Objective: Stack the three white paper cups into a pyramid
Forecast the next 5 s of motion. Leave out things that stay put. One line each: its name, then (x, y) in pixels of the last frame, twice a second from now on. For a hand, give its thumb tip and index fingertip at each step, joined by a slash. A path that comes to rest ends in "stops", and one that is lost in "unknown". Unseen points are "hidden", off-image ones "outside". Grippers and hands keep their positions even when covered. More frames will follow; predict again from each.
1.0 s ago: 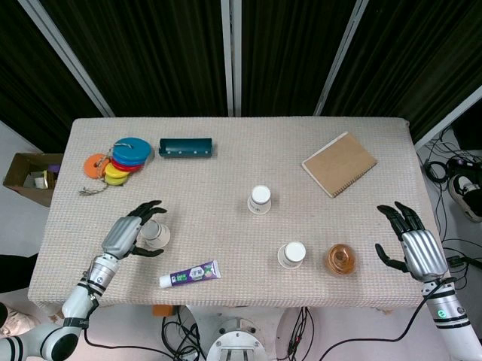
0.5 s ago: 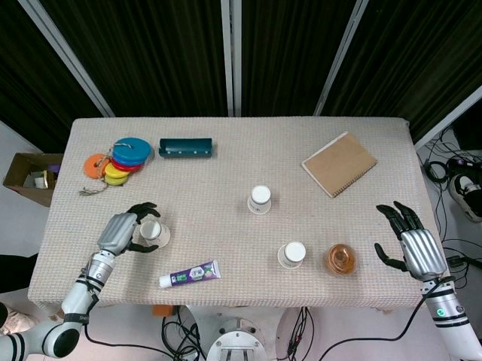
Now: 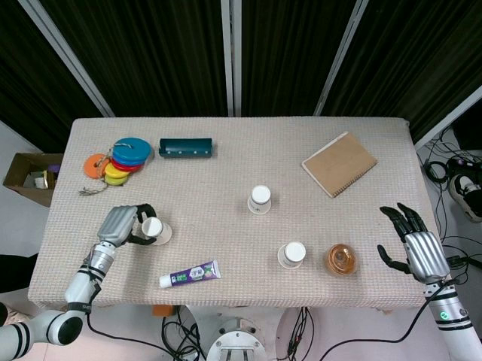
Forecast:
white paper cup: (156, 231) (187, 220) (208, 214) stops
white paper cup: (260, 199) (260, 199) (260, 199) (260, 199) (260, 199) (260, 199) (252, 204) (232, 216) stops
left robot hand: (156, 240)/(155, 216) (187, 229)/(188, 205) (202, 222)/(203, 197) (170, 220)/(173, 183) (118, 250)/(117, 211) (108, 255)/(105, 217) (104, 255)/(99, 217) stops
right robot hand: (379, 245)/(380, 208) (383, 246)/(385, 209) (382, 244)/(383, 207) (354, 237)/(349, 199) (289, 214)/(272, 174) (265, 208)/(248, 179) (257, 209)/(245, 189) (236, 220)/(223, 201) (233, 221)/(218, 202) (239, 222)/(218, 197) (263, 235)/(239, 203)

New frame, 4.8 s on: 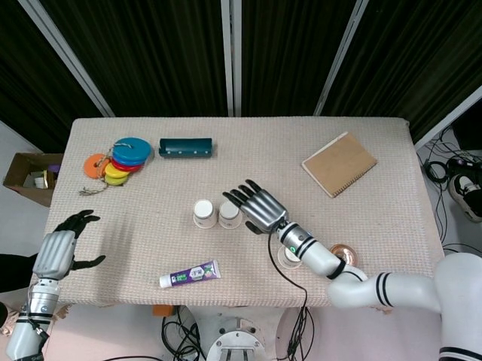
white paper cup: (291, 255) (291, 255) (291, 255) (273, 233) (246, 214) (219, 205) (215, 205) stops
left robot hand: (105, 256)/(100, 218) (107, 256)/(102, 218) (105, 258)/(101, 220) (104, 259)/(99, 221) (103, 260)/(97, 222) (102, 261)/(95, 223) (102, 261)/(95, 223) (102, 261)/(95, 223) (101, 260)/(94, 223) (86, 261)/(80, 223) (71, 275)/(63, 235)
right robot hand: (246, 223)/(223, 193) (287, 252)/(262, 218) (303, 263)/(278, 233) (283, 242)/(264, 216) (255, 222)/(239, 199) (227, 212)/(210, 188) (221, 211)/(205, 188) (222, 211)/(203, 186) (224, 211)/(199, 180) (291, 210)/(275, 169) (372, 240)/(373, 198)

